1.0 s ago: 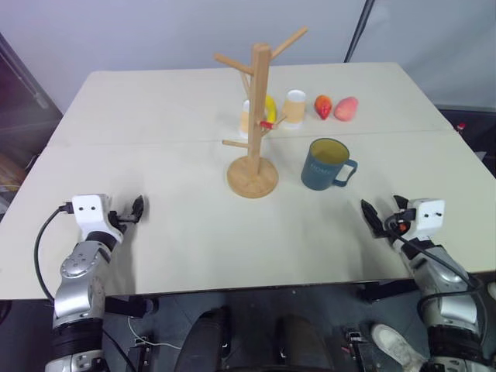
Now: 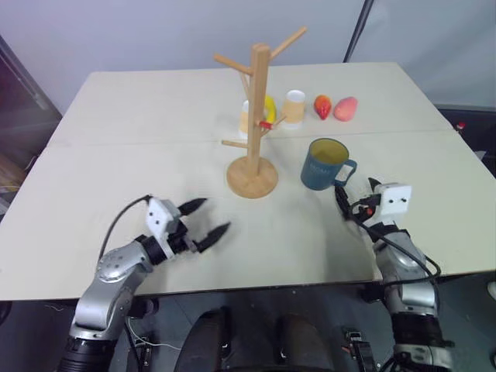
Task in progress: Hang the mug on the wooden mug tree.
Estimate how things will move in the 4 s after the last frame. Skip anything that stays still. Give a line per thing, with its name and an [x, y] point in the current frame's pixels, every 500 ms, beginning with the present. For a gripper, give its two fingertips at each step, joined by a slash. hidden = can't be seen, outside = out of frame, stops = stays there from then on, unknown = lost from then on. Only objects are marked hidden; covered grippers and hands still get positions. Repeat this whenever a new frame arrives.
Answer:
teal mug with yellow-green interior: [326, 164] [326, 164] [327, 166] [321, 176] [287, 177] [270, 161] [264, 154] [262, 153] [269, 153]
left gripper: [207, 198]/[230, 223] [234, 207]/[253, 239] [236, 208]/[256, 241] [234, 206]/[255, 240] [225, 201]/[245, 232] [218, 193]/[239, 224] [217, 182]/[239, 215] [219, 171]/[242, 205] [220, 164]/[243, 199]
right gripper: [336, 183]/[369, 177] [341, 179]/[374, 177] [341, 177]/[369, 175] [338, 174]/[345, 171] [305, 155]/[309, 150] [287, 136]/[291, 131] [278, 129]/[285, 117] [273, 130]/[284, 107] [280, 127]/[295, 97]

